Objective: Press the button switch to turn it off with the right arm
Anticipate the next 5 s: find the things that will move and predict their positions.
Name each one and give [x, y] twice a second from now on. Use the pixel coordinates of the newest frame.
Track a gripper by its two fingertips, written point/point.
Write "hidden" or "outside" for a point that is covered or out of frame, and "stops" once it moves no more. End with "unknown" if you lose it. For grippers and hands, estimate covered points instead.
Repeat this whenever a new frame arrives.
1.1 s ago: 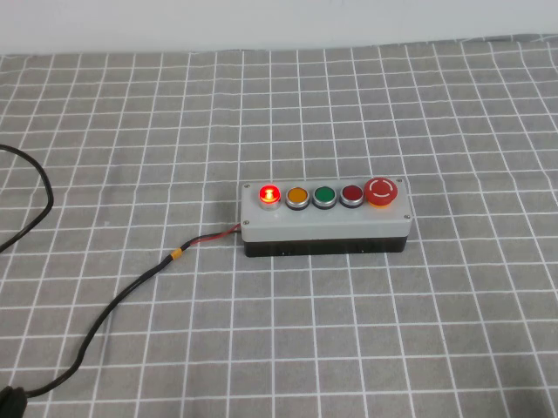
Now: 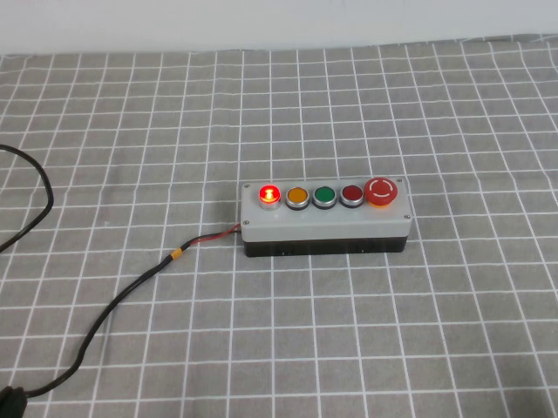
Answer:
right gripper: outside outside outside outside [479, 231]/[479, 223] [312, 191]/[310, 185] [264, 193]/[262, 188] [270, 190]/[267, 185] [270, 189]/[268, 185] [269, 184]/[267, 179] [304, 166]/[301, 159]

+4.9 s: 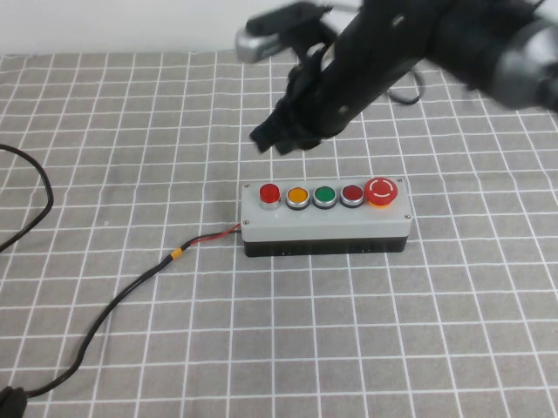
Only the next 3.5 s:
right gripper: [282, 152]/[280, 145] [399, 224]/[395, 215] [514, 283]/[511, 272] outside outside outside outside outside

